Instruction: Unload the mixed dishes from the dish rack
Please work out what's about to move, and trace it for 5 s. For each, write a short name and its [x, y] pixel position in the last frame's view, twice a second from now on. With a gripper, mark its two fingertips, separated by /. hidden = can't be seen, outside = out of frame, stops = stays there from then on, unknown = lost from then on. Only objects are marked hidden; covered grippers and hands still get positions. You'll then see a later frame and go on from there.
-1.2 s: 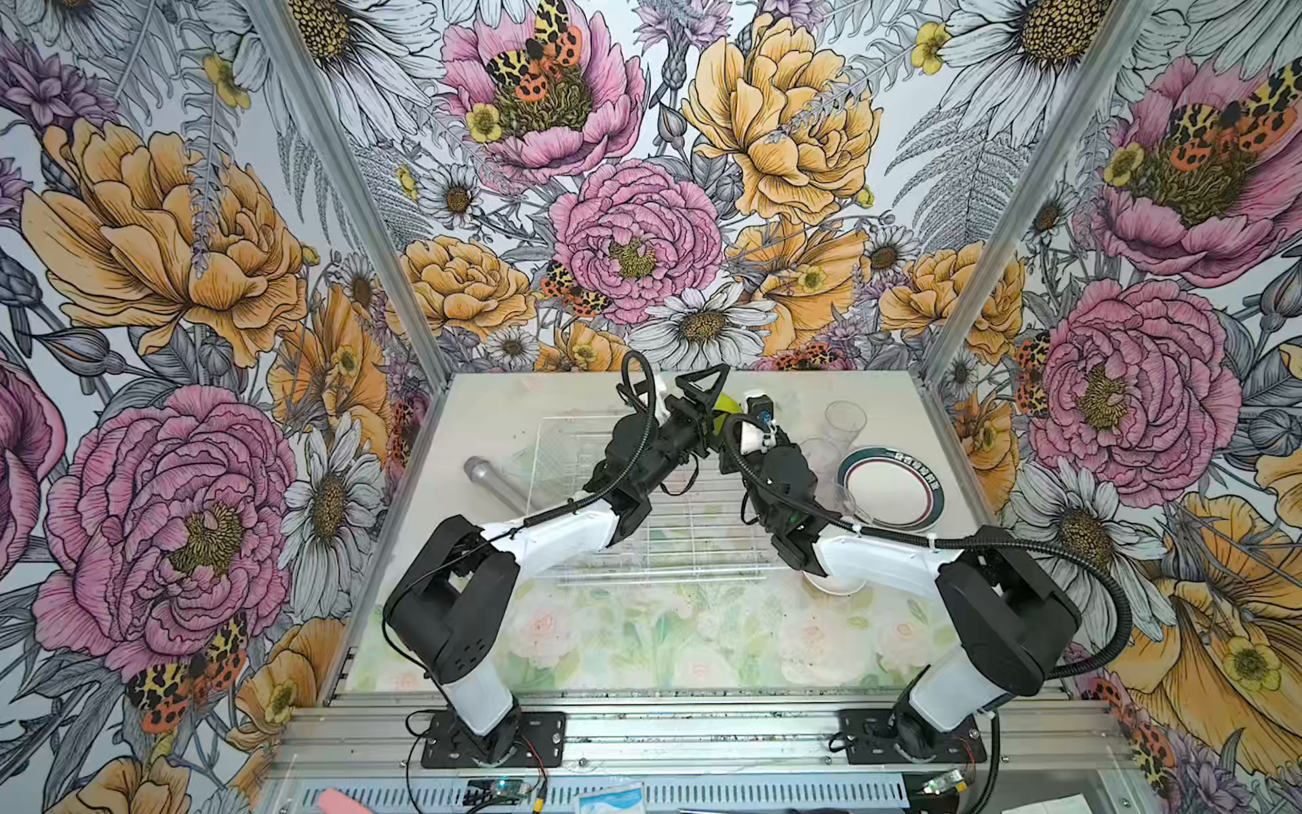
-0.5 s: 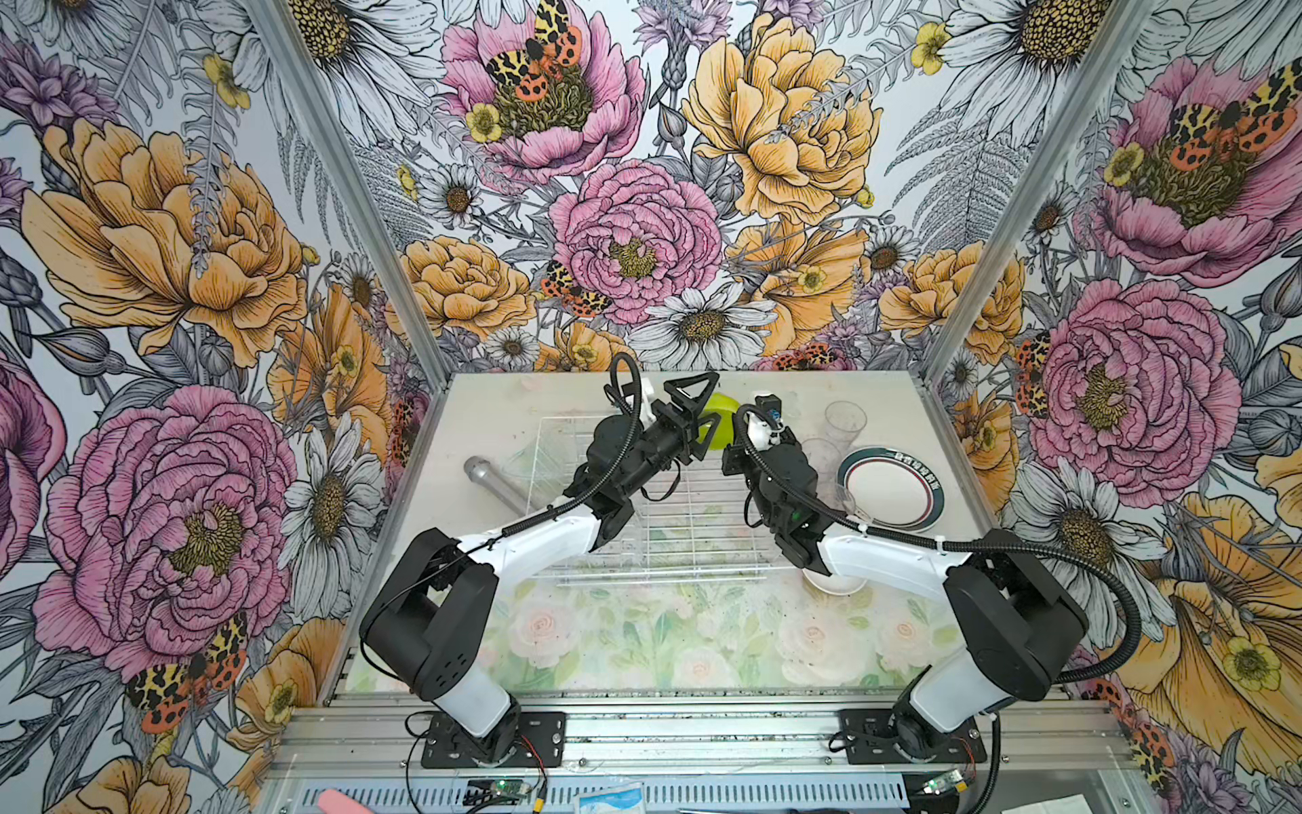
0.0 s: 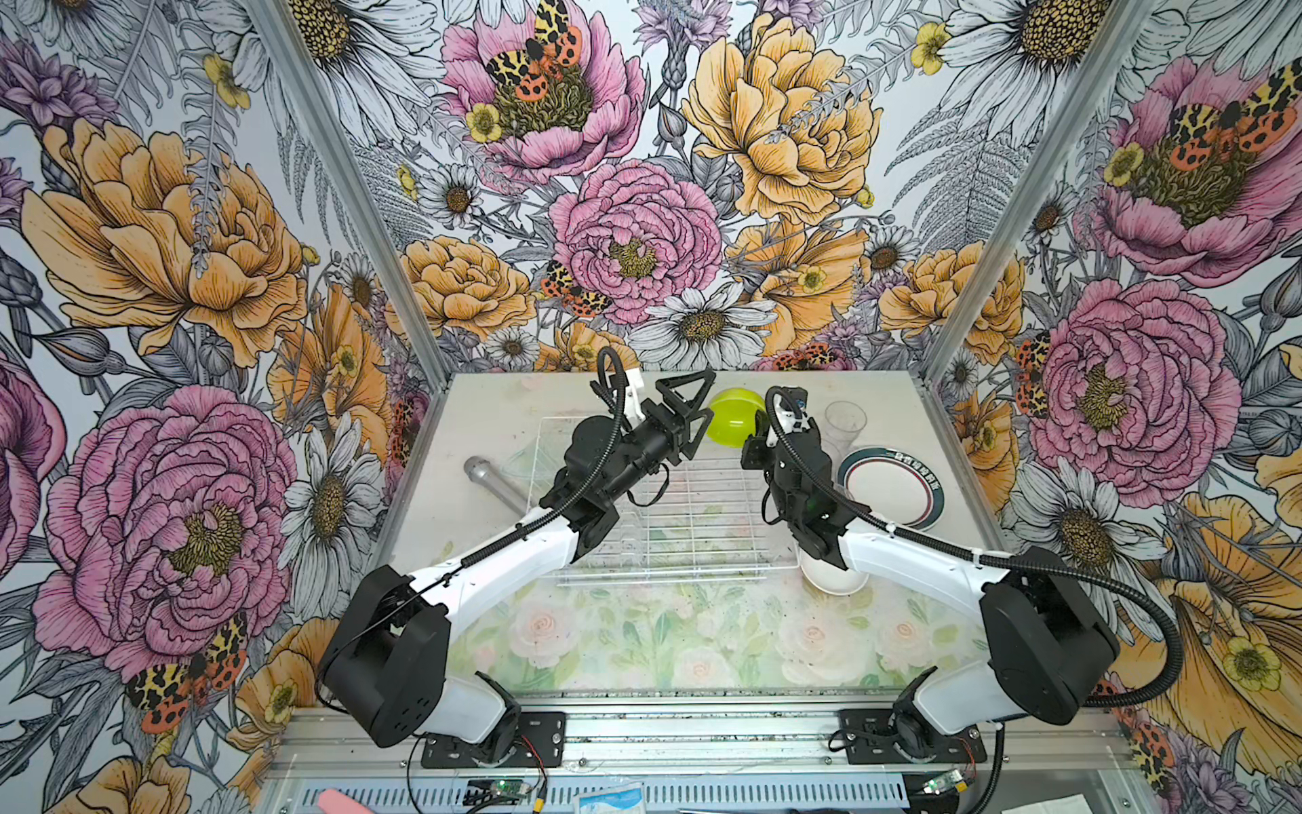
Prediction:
lime green bowl: [736, 417] [806, 443] [833, 503] [834, 535] [831, 541] [830, 546] [830, 552] stops
left gripper: [714, 370]/[712, 413] [672, 407]/[653, 451] [651, 423]/[632, 468] [652, 429]/[634, 472] [650, 423]/[633, 464] [649, 421]/[632, 462] [649, 420]/[631, 462] [621, 428]/[609, 467] [553, 449]/[555, 479] [484, 470]/[501, 492] [486, 476]/[507, 499]
right gripper: [759, 421]/[751, 440] [830, 451]/[821, 469] [856, 512]/[846, 528] [860, 536]/[850, 554] [856, 538]/[847, 556] [854, 539]/[846, 557] [853, 540]/[846, 559] [861, 533]/[853, 552] [882, 512]/[871, 532] [903, 491]/[889, 513] [907, 488]/[892, 511]

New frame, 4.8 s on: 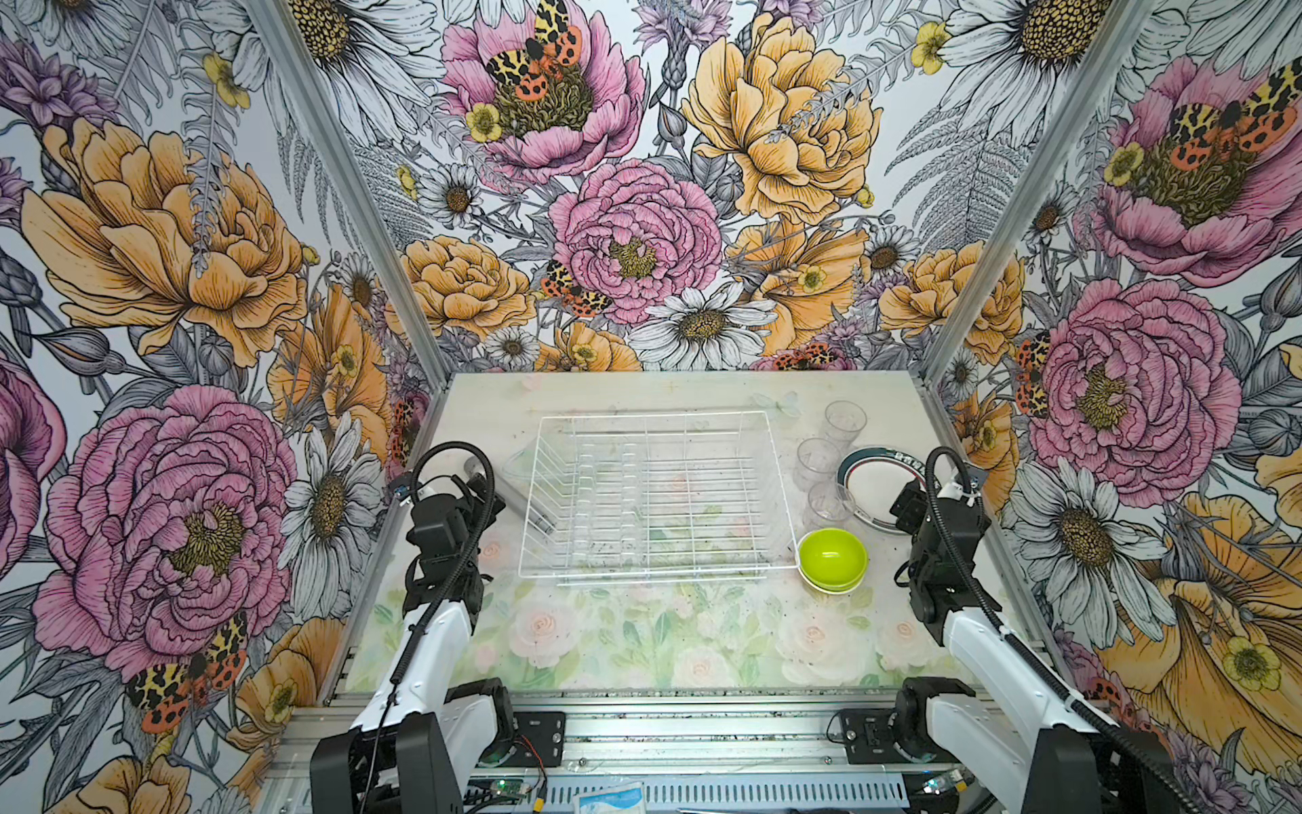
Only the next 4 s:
left gripper: [478, 478]/[500, 501] [498, 472]/[517, 497] [500, 454]/[519, 476] [503, 454]/[519, 479] [507, 455]/[523, 482] [520, 452]/[534, 483] [528, 453]/[539, 487] [535, 455]/[543, 491] [541, 456]/[547, 495]
right gripper: [909, 488]/[895, 511] [903, 486]/[887, 511] [903, 484]/[887, 509] [901, 482]/[883, 507] [891, 479]/[875, 506] [881, 474]/[867, 505] [870, 475]/[858, 504] [859, 476]/[849, 503] [850, 476]/[842, 503]

